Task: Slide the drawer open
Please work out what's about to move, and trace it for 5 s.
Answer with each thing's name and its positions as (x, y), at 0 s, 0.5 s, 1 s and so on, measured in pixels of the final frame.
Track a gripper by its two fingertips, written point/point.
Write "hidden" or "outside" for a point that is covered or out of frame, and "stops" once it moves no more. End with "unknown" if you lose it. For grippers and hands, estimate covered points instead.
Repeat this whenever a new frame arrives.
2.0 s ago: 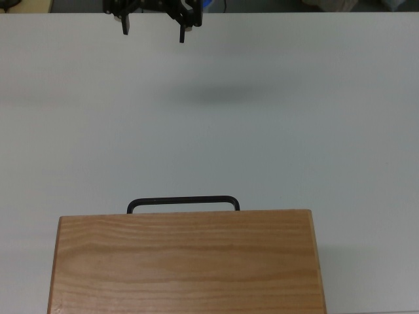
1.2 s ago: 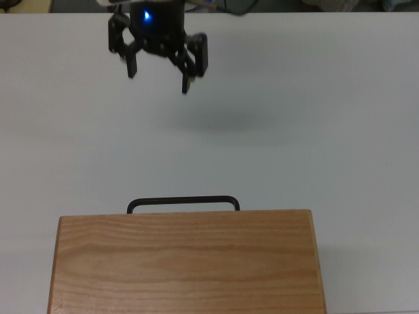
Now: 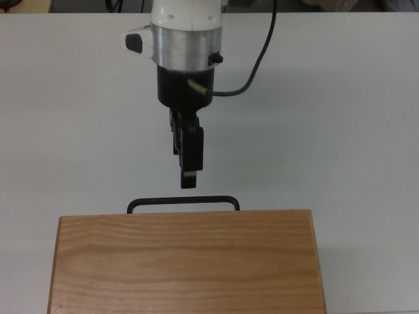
wooden drawer with black handle: (188, 281) (188, 281) (188, 279) (188, 264) (188, 238) (188, 204) (189, 174) (193, 156) (196, 145) stops
gripper: (180, 156)/(187, 186) (188, 186)/(195, 215) (184, 205)/(187, 218) (182, 208)/(183, 211) (184, 175)/(184, 177) (184, 139)/(185, 142) (184, 111)/(185, 113) (190, 94)/(191, 96) (195, 83)/(196, 85) (194, 60)/(203, 76) (174, 38)/(200, 62)

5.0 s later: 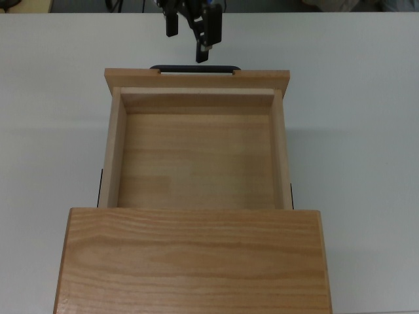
gripper: (174, 37)/(201, 61) (161, 7)/(209, 14) (152, 8)/(201, 8) (151, 13)/(200, 12) (153, 13)/(202, 11) (155, 10)/(204, 9) stops

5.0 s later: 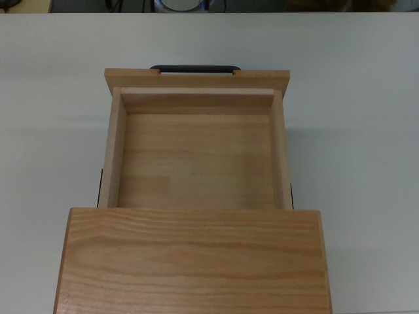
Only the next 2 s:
gripper: (155, 9)/(204, 7) (156, 10)/(205, 8) (163, 12)/(211, 10) stops

